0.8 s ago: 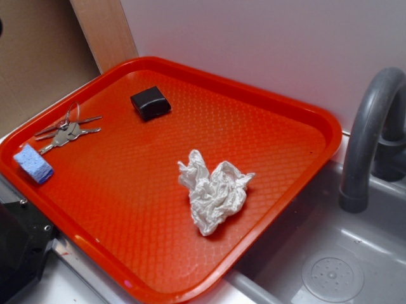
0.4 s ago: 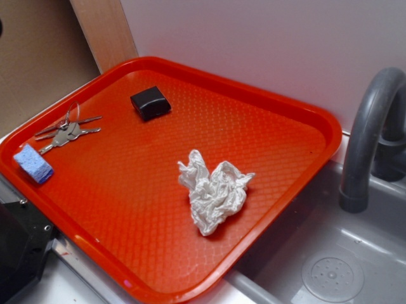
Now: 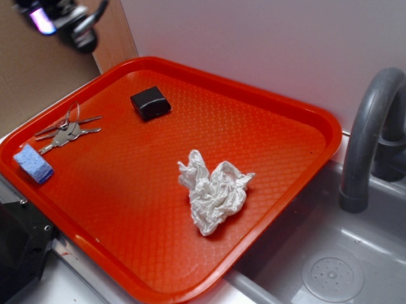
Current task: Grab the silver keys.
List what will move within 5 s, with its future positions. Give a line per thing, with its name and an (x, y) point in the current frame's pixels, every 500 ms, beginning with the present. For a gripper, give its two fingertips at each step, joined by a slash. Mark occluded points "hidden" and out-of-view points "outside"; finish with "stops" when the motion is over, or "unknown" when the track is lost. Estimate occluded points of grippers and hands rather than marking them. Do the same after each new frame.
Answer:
silver keys on a ring: (67, 130) (67, 130) (67, 130) (67, 130) (67, 130) (67, 130) (67, 130) (73, 125) (80, 121) (86, 121) (54, 67)
robot's right gripper: (56, 31)/(83, 45) (82, 19)/(102, 29) (25, 24)/(41, 34) (15, 40)/(31, 53) (27, 58)/(52, 68) (37, 70)/(77, 65) (54, 101)/(94, 86) (74, 118)/(108, 103) (98, 110)/(114, 103) (95, 113)/(105, 110) (71, 41)/(82, 38)

